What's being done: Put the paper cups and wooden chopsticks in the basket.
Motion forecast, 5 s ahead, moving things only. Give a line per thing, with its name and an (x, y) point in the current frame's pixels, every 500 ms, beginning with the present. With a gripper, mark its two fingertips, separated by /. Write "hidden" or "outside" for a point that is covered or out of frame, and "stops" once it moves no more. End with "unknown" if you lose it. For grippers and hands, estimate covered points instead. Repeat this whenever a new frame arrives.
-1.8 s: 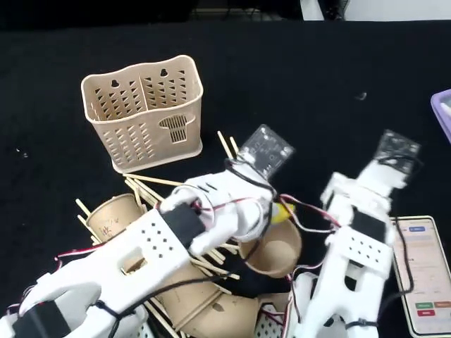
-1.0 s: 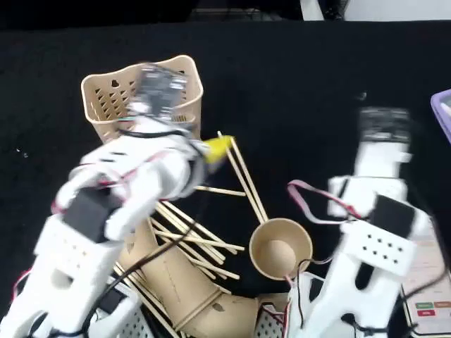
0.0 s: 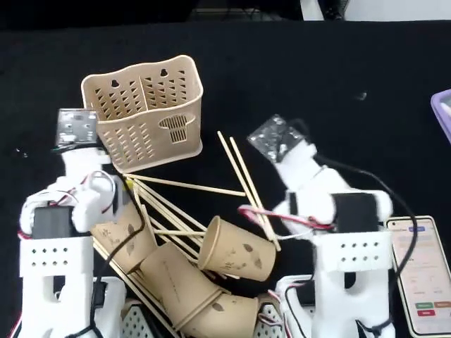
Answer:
brown paper cup: (236, 249) (236, 249) (244, 253) (268, 255) (293, 257) (300, 258) (294, 251) (293, 250) (277, 252) (273, 222) (246, 161)
left gripper: (133, 183)/(125, 182) (180, 204)/(172, 204) (225, 238)/(221, 227) (258, 244)/(254, 233) (291, 250)/(286, 238) (283, 201)/(273, 196) (202, 175)/(174, 171) (169, 165)/(134, 161) (169, 166)/(133, 161) (166, 166)/(130, 161) (121, 151)/(84, 156)
right gripper: (296, 225)/(304, 220) (304, 221)/(314, 217) (351, 231)/(361, 230) (362, 239)/(372, 238) (373, 247)/(383, 247) (376, 249)/(386, 249) (337, 234)/(351, 230) (302, 242)/(323, 230) (293, 255)/(313, 245) (293, 225)/(305, 220) (265, 158)/(277, 154)

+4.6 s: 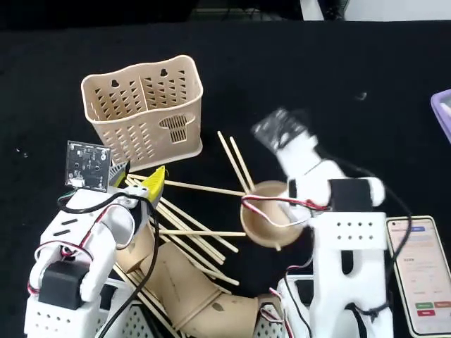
brown paper cup: (273, 215) (239, 147) (209, 112) (181, 85) (166, 78) (168, 93) stops
left gripper: (165, 165)/(129, 161) (110, 147)/(73, 154) (101, 151)/(64, 161) (104, 160)/(67, 170) (106, 165)/(69, 176) (106, 165)/(69, 176) (105, 166)/(72, 175) (102, 168)/(79, 172) (100, 169)/(86, 169) (104, 180)/(94, 177) (118, 203)/(104, 201)
right gripper: (293, 217)/(303, 213) (258, 143)/(270, 139) (227, 106)/(240, 101) (198, 79)/(211, 73) (180, 72)/(195, 65) (189, 91)/(208, 83) (203, 121)/(222, 111) (204, 176)/(218, 164) (205, 232)/(213, 216) (211, 257)/(217, 242) (224, 239)/(235, 226)

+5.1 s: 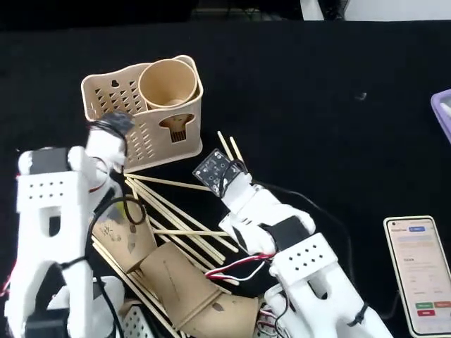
brown paper cup: (123, 232) (123, 232) (123, 232) (116, 229) (98, 223) (81, 218) (62, 218) (40, 227) (56, 226) (84, 229) (82, 229)
brown paper cup: (179, 285) (179, 285) (179, 285) (181, 284) (186, 279) (191, 275) (195, 273) stops
wooden chopstick: (183, 232) (183, 232) (183, 232) (184, 229) (187, 222) (190, 215) (192, 211) stops
wooden chopstick: (118, 250) (118, 250) (118, 250) (119, 249) (121, 245) (123, 242) stops
wooden chopstick: (123, 265) (123, 265) (123, 265) (124, 264) (125, 263) (126, 262) (126, 261) (126, 261) (126, 261) (131, 259) (131, 259)
wooden chopstick: (150, 241) (150, 241) (150, 241) (155, 238) (168, 232) (181, 225) (189, 221) stops
wooden chopstick: (164, 271) (164, 271) (164, 271) (168, 269) (177, 263) (186, 258) (191, 254) stops
left gripper: (121, 208)/(106, 206) (125, 227)/(102, 220) (117, 228)/(103, 221) (103, 229)/(95, 221) (81, 229)/(75, 220) (60, 230)/(56, 220) (36, 230)/(32, 219) (8, 227)/(4, 218) (18, 227)/(11, 223) (92, 218)/(83, 221) (71, 219)/(63, 222)
right gripper: (227, 235)/(238, 223) (227, 235)/(238, 223) (227, 235)/(238, 223) (228, 234)/(239, 221) (231, 231)/(242, 219) (234, 227)/(245, 216) stops

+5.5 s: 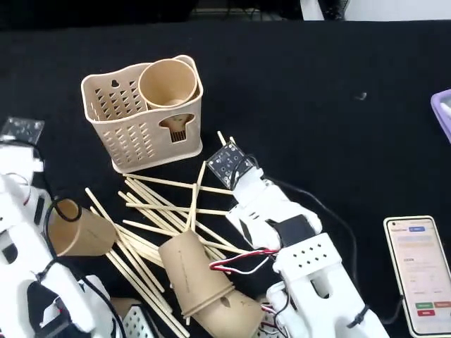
brown paper cup: (80, 228) (79, 229) (79, 229) (79, 229) (73, 204) (55, 139) (59, 85) (151, 73) (162, 75) (172, 76) (169, 81)
left gripper: (51, 220)/(42, 223) (72, 225)/(63, 228) (66, 221)/(58, 225) (61, 223)/(52, 228) (65, 212)/(54, 212) (45, 150)/(34, 148) (48, 94)/(37, 92) (139, 61)/(128, 65) (153, 59)/(140, 64) (166, 58)/(151, 63) (138, 55)/(125, 58)

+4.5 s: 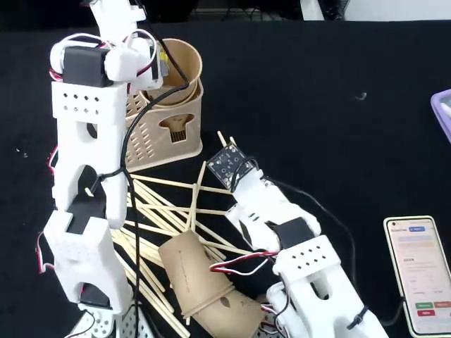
brown paper cup: (172, 76) (169, 81) (167, 86) stops
left gripper: (166, 58)/(151, 63) (138, 55)/(125, 58) (111, 53)/(99, 54) (124, 153)/(114, 153) (134, 216)/(125, 216) (137, 222)/(129, 222) (135, 222)/(128, 222) (135, 222)/(128, 222) (135, 222)/(128, 222) (135, 222)/(128, 222) (129, 220)/(121, 220)
right gripper: (235, 226)/(246, 215) (235, 226)/(246, 215) (235, 226)/(246, 215) (235, 226)/(246, 215) (235, 226)/(246, 215) (235, 226)/(246, 215) (241, 227)/(252, 216) (260, 226)/(272, 216) (267, 229)/(280, 220) (257, 258)/(263, 245) (233, 269)/(237, 255)

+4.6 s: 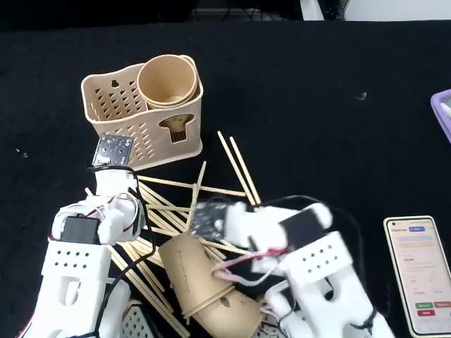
brown paper cup: (195, 273) (191, 282) (187, 291) (187, 294) (194, 295) (199, 296) (199, 296) (202, 296) (204, 294) (204, 296) (190, 275)
wooden chopstick: (133, 258) (133, 258) (133, 258) (133, 258) (133, 258) (133, 258) (133, 258) (133, 258) (133, 258) (133, 258) (123, 253)
wooden chopstick: (191, 254) (191, 254) (191, 254) (191, 254) (193, 255) (193, 256) (191, 257) (191, 257) (191, 257) (191, 257) (183, 245)
left gripper: (135, 222)/(128, 222) (128, 220)/(120, 220) (120, 217)/(112, 217) (118, 217)/(111, 217) (118, 217)/(110, 217) (119, 217)/(111, 217) (132, 221)/(125, 221) (176, 242)/(170, 237) (209, 301)/(210, 290) (250, 303)/(244, 287) (214, 268)/(209, 256)
right gripper: (254, 265)/(258, 251) (228, 270)/(232, 256) (202, 275)/(207, 261) (206, 283)/(209, 269) (216, 287)/(218, 273) (226, 287)/(227, 273) (256, 265)/(262, 253) (354, 227)/(366, 224) (389, 239)/(402, 241) (435, 236)/(445, 241) (437, 231)/(447, 236)

